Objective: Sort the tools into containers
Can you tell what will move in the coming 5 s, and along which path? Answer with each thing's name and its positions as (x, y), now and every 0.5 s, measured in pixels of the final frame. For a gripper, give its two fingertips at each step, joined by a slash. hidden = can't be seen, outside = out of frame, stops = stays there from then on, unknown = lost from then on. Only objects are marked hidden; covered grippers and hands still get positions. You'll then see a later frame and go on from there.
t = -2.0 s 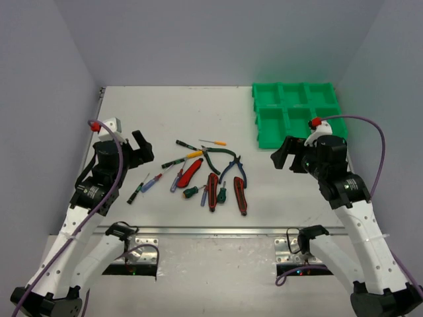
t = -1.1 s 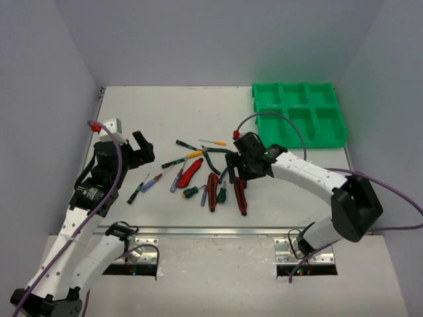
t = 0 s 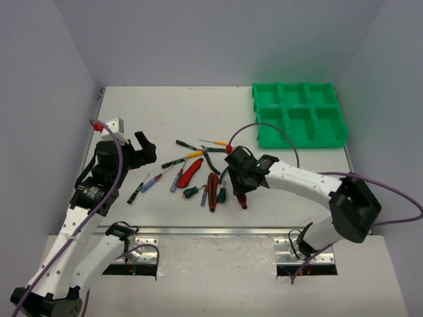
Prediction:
red and black utility knife: (239, 189) (262, 100) (264, 87) (265, 96) (266, 98) (266, 98) (266, 98) (266, 98) (266, 98) (266, 98) hidden
red and black utility knife: (212, 192) (212, 192) (212, 192) (212, 192) (212, 192) (212, 192) (212, 192) (213, 192) (215, 193) (215, 190) (245, 123)
robot's right gripper: (236, 192)/(241, 191) (261, 101)/(267, 102) (263, 85)/(268, 86) (258, 96)/(271, 98) (251, 71)/(274, 75) (215, 175)/(227, 173) (203, 181)/(214, 179) (208, 184)/(217, 183) (211, 188)/(220, 187) (212, 188)/(219, 188) (238, 117)/(245, 118)

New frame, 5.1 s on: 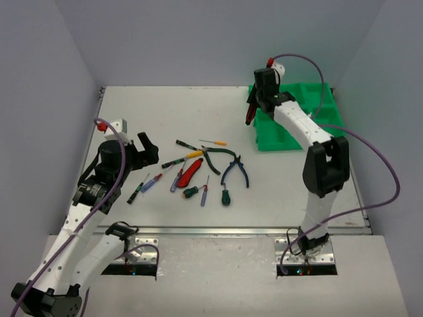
red and black utility knife: (252, 107) (262, 91) (263, 92) stops
red utility knife: (190, 173) (190, 173) (190, 173) (190, 173) (190, 173) (194, 171) (201, 164) (215, 148) (234, 137) (252, 109) (264, 91)
robot's left gripper: (132, 152)/(156, 148) (137, 153)/(161, 150) (138, 154)/(161, 151) (158, 159)/(180, 159) (188, 168)/(201, 172) (191, 168)/(200, 171) (201, 158)/(207, 160) (214, 141)/(220, 141) (215, 143)/(235, 141) (154, 130)/(180, 123) (145, 152)/(172, 150)
robot's right gripper: (252, 97)/(259, 100) (267, 80)/(273, 82) (259, 82)/(275, 86) (264, 76)/(285, 81) (256, 151)/(274, 154) (253, 149)/(270, 151) (244, 150)/(257, 153) (219, 168)/(228, 165) (221, 161)/(223, 160) (260, 104)/(263, 106) (264, 90)/(267, 91)

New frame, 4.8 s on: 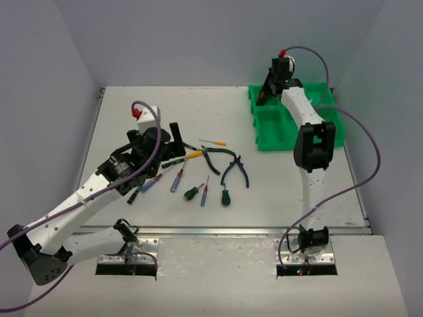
blue-handled pliers: (236, 170) (236, 170) (236, 170) (236, 170) (236, 170) (236, 170) (235, 170) (240, 160) (277, 105) (277, 109) (275, 114)
robot's left gripper: (152, 144)/(179, 141) (143, 152)/(170, 151) (141, 153)/(168, 151) (133, 158)/(160, 156) (140, 157)/(167, 157) (142, 157)/(168, 157) (143, 157)/(170, 158) stops
robot's right gripper: (264, 88)/(267, 89) (262, 90)/(267, 92) (256, 84)/(276, 90) (236, 158)/(247, 156) (235, 176)/(243, 174) (236, 174)/(245, 171) (242, 172)/(244, 171) (248, 165)/(248, 165) (282, 112)/(282, 112) stops

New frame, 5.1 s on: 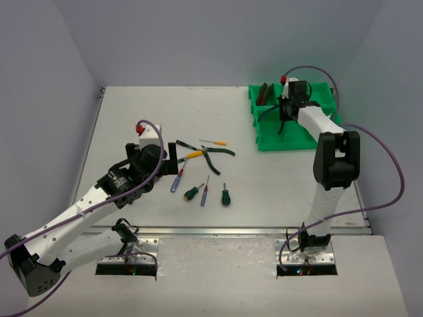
blue-handled pliers: (274, 115) (268, 127) stops
green-handled cutting pliers: (216, 158) (216, 158) (216, 158) (216, 158) (216, 157) (218, 153) (237, 138) (264, 128) (267, 122) (268, 120) (267, 124)
robot's left gripper: (146, 158)/(172, 159) (146, 158)/(172, 159) (146, 158)/(172, 159) (135, 156)/(162, 154) (139, 157)/(165, 155) stops
robot's right gripper: (282, 116)/(283, 116) (276, 117)/(286, 116) (255, 116)/(275, 115) (206, 156)/(216, 150) (205, 165)/(211, 161) (211, 164)/(212, 163) (233, 138)/(234, 138) (263, 123)/(263, 123) (262, 118)/(263, 118) stops

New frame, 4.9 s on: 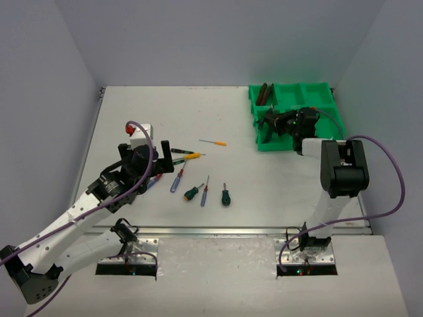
small orange screwdriver: (215, 142) (215, 142) (215, 142) (215, 142) (215, 142) (215, 141) (217, 140) (246, 102) (292, 92) (288, 100) hidden
robot's left gripper: (142, 156)/(168, 156) (141, 156)/(168, 156) (141, 156)/(168, 156) (139, 156)/(166, 155) (121, 155)/(148, 149) (127, 155)/(154, 150) (129, 155)/(156, 150) (130, 154)/(156, 150) (134, 154)/(160, 151) stops
robot's right gripper: (264, 116)/(264, 117) (266, 120)/(266, 121) (265, 110)/(265, 124) (254, 88)/(265, 103) (213, 135)/(229, 128) (219, 142)/(225, 135) (220, 143)/(220, 143) (241, 113)/(241, 113) (298, 96)/(298, 97) (286, 96)/(296, 99) (243, 103)/(264, 104)

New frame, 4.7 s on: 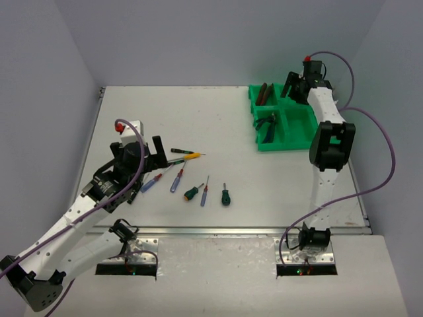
large yellow-orange screwdriver: (186, 157) (186, 157) (186, 157) (186, 157) (186, 157) (186, 157) (186, 157) (211, 133) (246, 104) (294, 93) (290, 98)
robot's right gripper: (281, 95)/(295, 100) (204, 126)/(224, 124) (192, 152)/(199, 148) (190, 149)/(191, 145) (192, 157)/(192, 154) (192, 158)/(193, 154) (192, 158)/(192, 156) (198, 154)/(198, 152) (245, 113)/(247, 112) (293, 93)/(295, 94) (281, 97)/(293, 101)

